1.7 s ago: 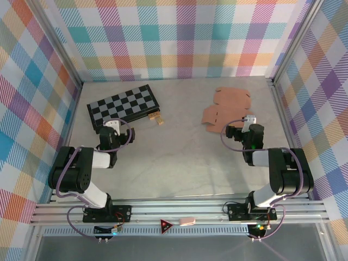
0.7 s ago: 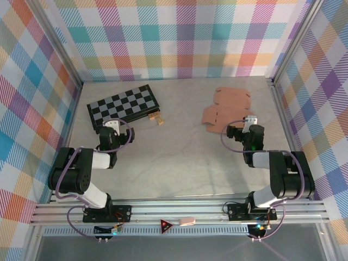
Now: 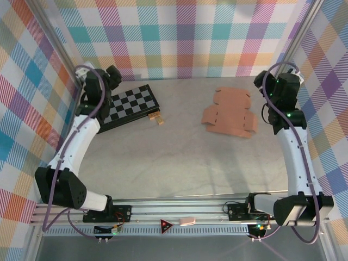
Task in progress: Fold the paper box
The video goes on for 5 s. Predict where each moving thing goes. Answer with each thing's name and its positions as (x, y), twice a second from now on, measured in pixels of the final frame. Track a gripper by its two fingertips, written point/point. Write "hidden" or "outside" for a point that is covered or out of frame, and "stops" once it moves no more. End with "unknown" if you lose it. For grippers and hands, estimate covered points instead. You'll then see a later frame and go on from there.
salmon pink paper box: (231, 112) (231, 112) (231, 112) (231, 112) (231, 112) (230, 109) (228, 101) (226, 98) stops
robot's left gripper: (96, 83)/(111, 71) (151, 120)/(163, 114) (169, 128)/(180, 124) (170, 128)/(181, 123) (171, 128)/(181, 123) (171, 128)/(181, 123) (172, 128)/(183, 125) (181, 121)/(196, 130) (189, 103)/(206, 114) (194, 99)/(204, 104) (200, 99)/(200, 99)
robot's right gripper: (263, 76)/(277, 90) (235, 125)/(240, 136) (233, 130)/(234, 141) (233, 127)/(233, 137) (232, 130)/(232, 136) (234, 126)/(234, 126) (235, 116)/(235, 116) (236, 99)/(236, 99) (236, 97)/(236, 97) (236, 94)/(236, 94) (235, 81)/(235, 90)

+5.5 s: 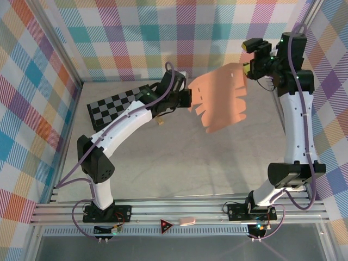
salmon pink paper box: (218, 97) (209, 126) (206, 137) (205, 137) (205, 137) (205, 136) (206, 136) (205, 136) (205, 135) (207, 137) (204, 133)
robot's left gripper: (189, 98)/(190, 98) (176, 131)/(176, 131) (178, 128)/(178, 128) (177, 128)/(178, 128) (174, 128)/(179, 129) (176, 109)/(184, 103) (183, 121)/(190, 112) (187, 122)/(193, 114) (192, 116)/(196, 110) (160, 117)/(165, 110) (155, 132)/(159, 128)
robot's right gripper: (243, 47)/(243, 63) (208, 102)/(211, 114) (198, 106)/(201, 115) (201, 113)/(203, 117) (202, 115)/(202, 115) (202, 113)/(202, 113) (203, 113)/(203, 113) (202, 113)/(202, 113) (203, 111)/(203, 111) (201, 114)/(201, 114) (197, 113)/(198, 113)

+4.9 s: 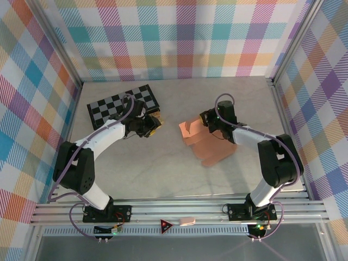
salmon pink paper box: (208, 139) (200, 128) (197, 128) (195, 127) (195, 126) (196, 124) (196, 124) (196, 124) (195, 125) (197, 123) (197, 122)
robot's left gripper: (155, 130)/(159, 126) (149, 129)/(154, 126) (154, 129)/(157, 128) (162, 131)/(166, 131) (165, 134)/(169, 135) (173, 131)/(177, 132) (176, 128)/(180, 129) (176, 127)/(181, 128) (174, 125)/(180, 126) (178, 122)/(180, 123) (179, 120)/(182, 120)
robot's right gripper: (200, 116)/(200, 116) (190, 106)/(190, 106) (187, 109)/(187, 109) (186, 113)/(186, 113) (186, 113)/(186, 113) (185, 111)/(185, 111) (186, 110)/(186, 110) (185, 111)/(185, 111) (186, 111)/(186, 111) (188, 109)/(188, 109) (190, 108)/(190, 108)

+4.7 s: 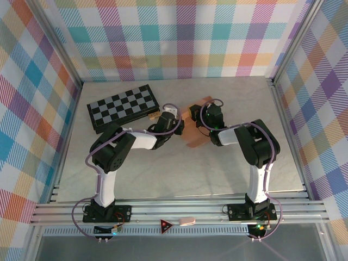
salmon pink paper box: (198, 122) (196, 122) (194, 123) (186, 124) (181, 127) stops
robot's left gripper: (179, 121)/(182, 121) (180, 118)/(181, 119) (178, 117)/(178, 117) (168, 109)/(168, 109) (161, 124)/(161, 124) stops
robot's right gripper: (189, 108)/(189, 108) (190, 107)/(190, 107) (187, 109)/(187, 113) (198, 88)/(204, 98) (193, 95)/(200, 102) (189, 102)/(196, 108) (187, 105)/(193, 110) (187, 107)/(189, 109) (191, 105)/(196, 110) (191, 120)/(195, 124) (193, 122)/(199, 125)

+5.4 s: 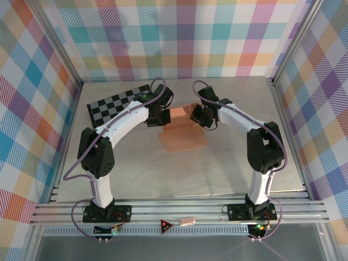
salmon pink paper box: (182, 129) (182, 129) (182, 125) (183, 110) (187, 111) (187, 111) (187, 113) (188, 114) (191, 114) (193, 114) (195, 113)
robot's left gripper: (162, 123)/(162, 123) (162, 123)/(162, 123) (163, 119)/(163, 119) (165, 108)/(165, 108) (171, 110)/(171, 110) (171, 111)/(171, 111) (171, 111)/(171, 111) (170, 113)/(170, 113) (171, 115)/(172, 115) stops
robot's right gripper: (192, 120)/(196, 122) (188, 119)/(191, 121) (181, 108)/(189, 111) (218, 83)/(221, 85) (212, 95)/(215, 97) (206, 97)/(209, 98) (198, 100)/(201, 101) (199, 104)/(199, 104) (200, 103)/(201, 103) (201, 100)/(202, 100) (202, 99)/(205, 98)

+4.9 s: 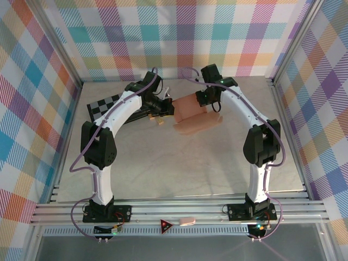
salmon pink paper box: (195, 113) (195, 114) (196, 116) (192, 117) (195, 115) (196, 116) (195, 116) (195, 116) (197, 116) (196, 120) (194, 124)
robot's right gripper: (202, 100)/(204, 100) (203, 98)/(204, 97) (199, 100)/(205, 98) (203, 109)/(211, 108) (208, 108)/(209, 108) (210, 106)/(212, 105) (202, 107)/(211, 105) (209, 108)/(213, 107) (210, 105)/(210, 105) (203, 106)/(211, 104) (207, 108)/(210, 108)

